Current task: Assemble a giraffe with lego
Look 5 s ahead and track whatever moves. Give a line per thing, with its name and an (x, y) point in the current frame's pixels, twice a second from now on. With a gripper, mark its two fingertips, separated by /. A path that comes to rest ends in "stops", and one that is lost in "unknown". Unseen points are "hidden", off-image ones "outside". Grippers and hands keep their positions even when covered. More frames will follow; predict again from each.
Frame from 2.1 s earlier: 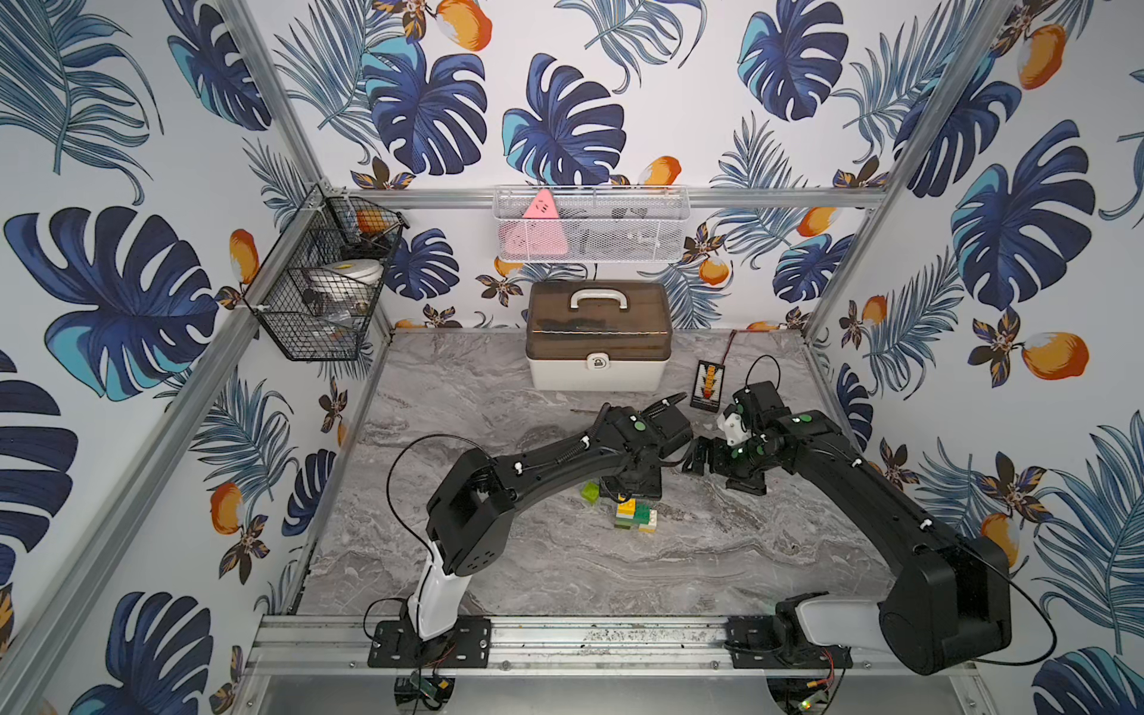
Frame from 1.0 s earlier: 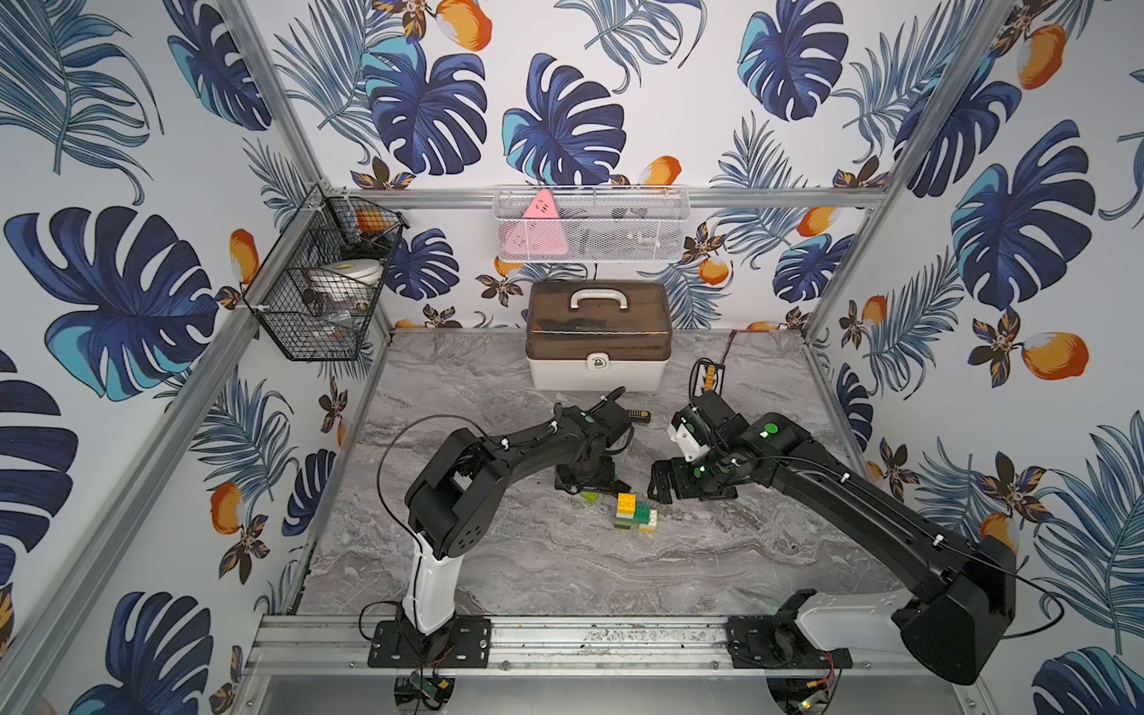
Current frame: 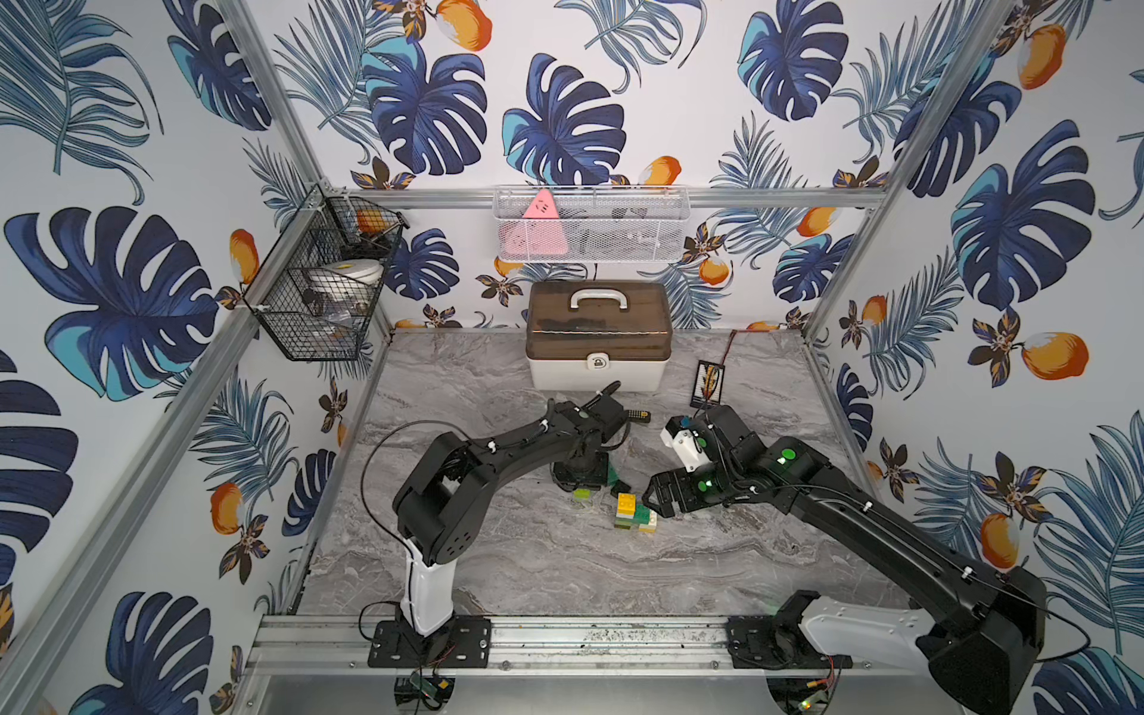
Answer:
lime green lego brick: (583, 492) (611, 486) (626, 492) stops
robot's left gripper: (576, 485)/(592, 486) (613, 472)/(630, 473) (621, 485)/(638, 487) (621, 491)/(638, 494) (619, 495)/(636, 498) (620, 495)/(637, 498) (619, 498)/(636, 501) (611, 501)/(644, 507) (565, 464)/(599, 459) (515, 467)/(546, 455) (494, 475)/(524, 461)
robot's right gripper: (644, 501)/(684, 490) (651, 503)/(691, 494) (660, 505)/(700, 496) (661, 503)/(702, 494) (663, 501)/(704, 493) (663, 501)/(705, 492) (664, 500)/(706, 492) (664, 500)/(706, 492) (664, 481)/(709, 473) (598, 447)/(639, 436) (592, 471)/(627, 459)

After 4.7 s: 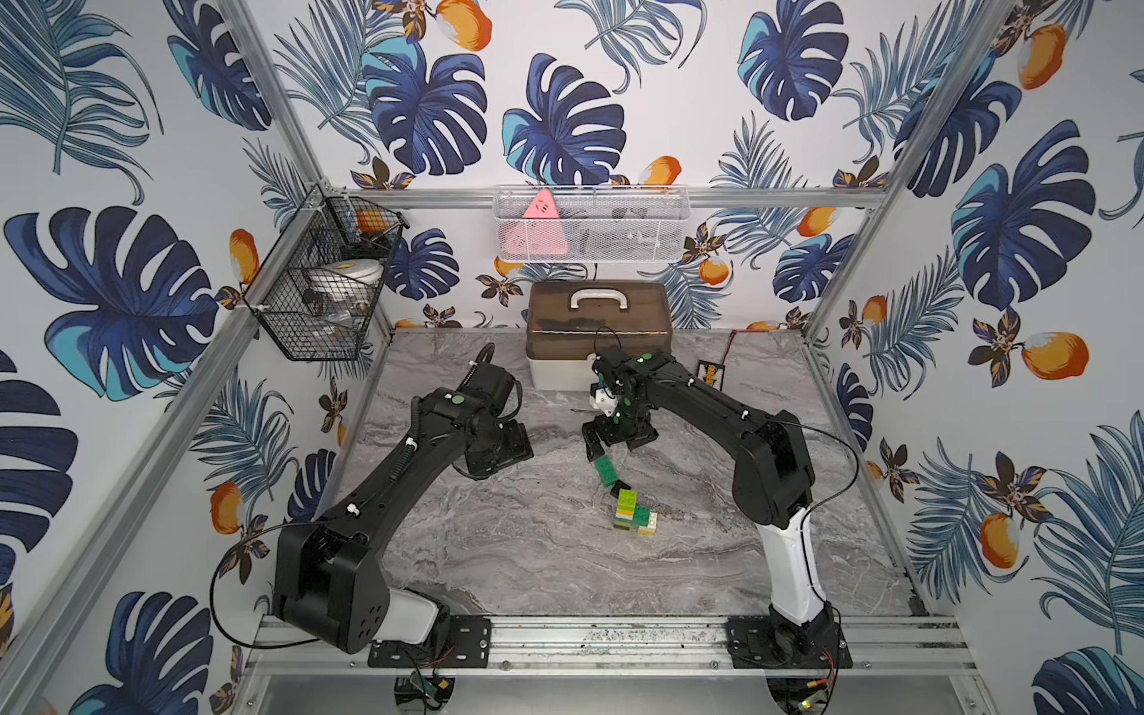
long dark green lego brick: (606, 470) (606, 470) (610, 472) (612, 473) (613, 474) hidden hidden (619, 448) (615, 473) (613, 480) (614, 483)
robot's left gripper: (497, 469)/(529, 455) (495, 475)/(525, 461) (488, 474)/(517, 459) (484, 473)/(513, 458) (486, 480)/(515, 465) (488, 482)/(516, 466) (493, 470)/(525, 460) (506, 474)/(546, 464) (506, 478)/(550, 467) (512, 478)/(555, 467) (516, 474)/(560, 464)
robot's right gripper: (589, 458)/(628, 447) (593, 479)/(626, 465) (592, 479)/(618, 468) (605, 482)/(620, 474) (603, 484)/(619, 476) (605, 480)/(617, 474) (611, 438)/(624, 431) (619, 481)/(629, 469) (626, 495)/(635, 481) stops

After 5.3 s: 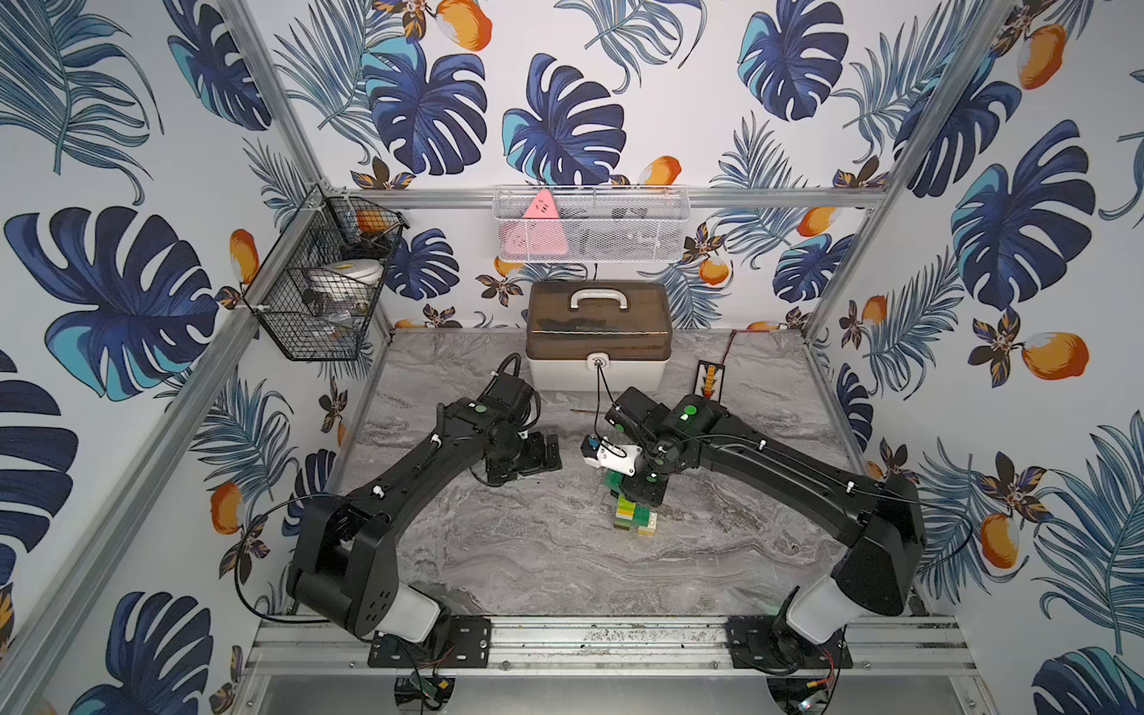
robot's left gripper: (518, 475)/(561, 466) (550, 494)/(583, 475) (583, 479)/(598, 461) (608, 479)/(618, 467) (611, 479)/(615, 473) (612, 482)/(616, 476) (614, 479)/(615, 472) (612, 484)/(613, 477) stops
robot's right gripper: (629, 498)/(635, 483) (632, 501)/(636, 486) (629, 502)/(633, 487) (623, 499)/(628, 485) (625, 500)/(629, 485) (635, 501)/(652, 470) (632, 488)/(660, 484) (628, 487)/(657, 488) (630, 488)/(659, 489) stops

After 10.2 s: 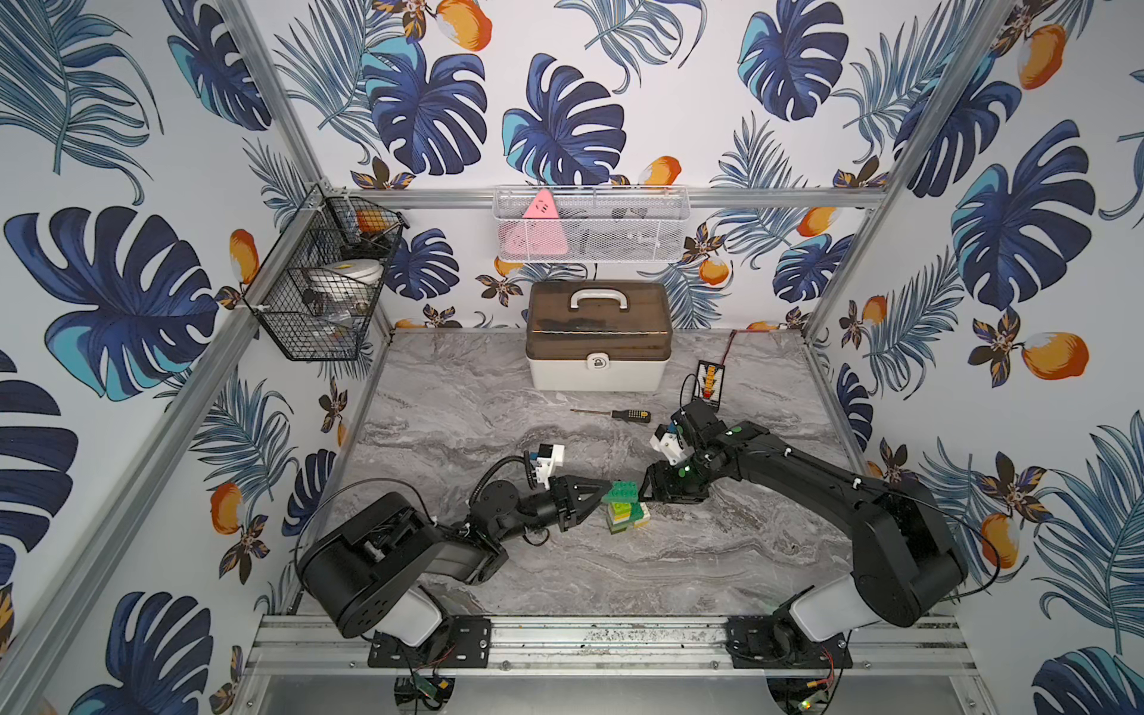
robot's right gripper: (639, 498)/(662, 500) (636, 507)/(660, 508) (646, 509)/(669, 509) (650, 517)/(674, 520) (655, 483)/(679, 489) (655, 477)/(677, 483) (652, 473)/(675, 478) (649, 473)/(671, 477) stops

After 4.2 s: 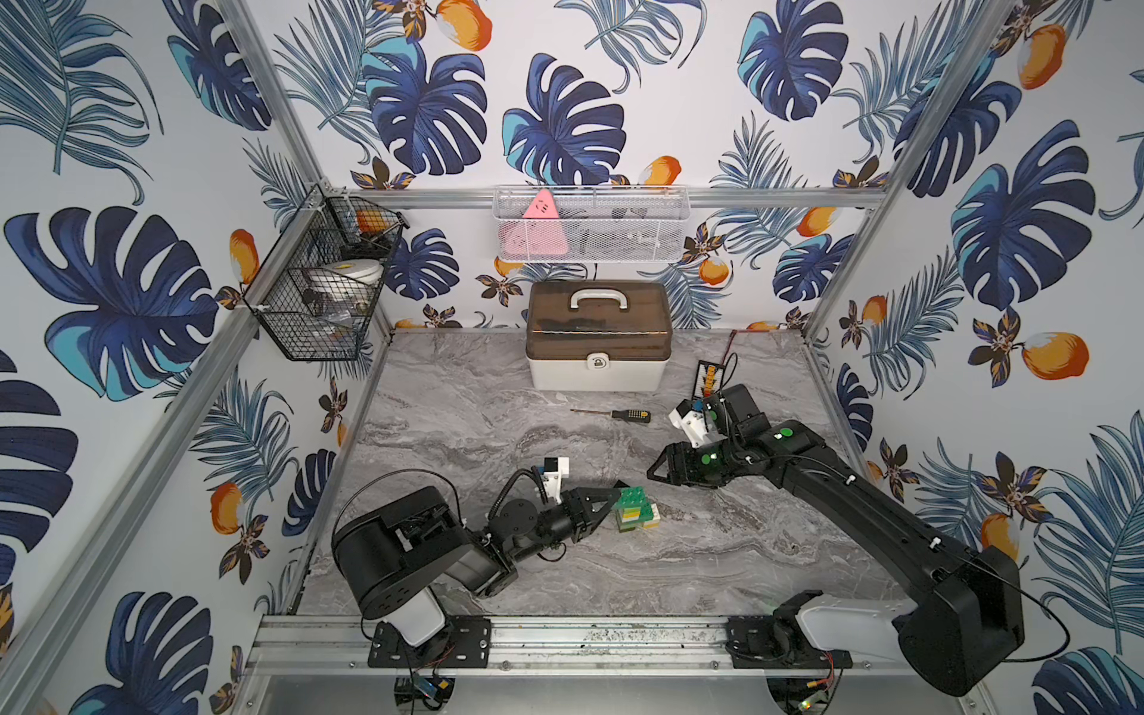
lime green lego brick: (629, 506) (629, 506) (628, 507) (627, 508) (627, 508) (628, 508) (633, 506) (643, 503) (651, 498) stops
long dark green lego brick: (629, 499) (628, 499) (627, 500) (626, 500) (625, 501) (624, 502) (626, 503) (632, 503) (640, 497) (647, 490) (652, 485)
yellow, green and white lego assembly: (636, 515) (636, 515) (636, 516) (636, 517) (636, 517) (636, 516) (642, 514) (651, 511) (658, 507) stops
robot's left gripper: (617, 498)/(619, 494) (614, 499)/(616, 494) (613, 500)/(615, 495) (612, 501)/(613, 497) (609, 504)/(611, 499) (609, 506)/(611, 500) (612, 504)/(614, 499) (608, 507)/(614, 495) (620, 491)/(632, 482) (611, 493)/(638, 494) (619, 505)/(643, 504)
robot's right gripper: (648, 474)/(670, 478) (646, 476)/(668, 480) (637, 479)/(659, 482) (628, 500)/(649, 500) (627, 501)/(649, 500) (624, 496)/(646, 495) (625, 498)/(646, 497) (632, 496)/(655, 496) (640, 488)/(661, 492) (644, 484)/(662, 490) (653, 482)/(670, 488)

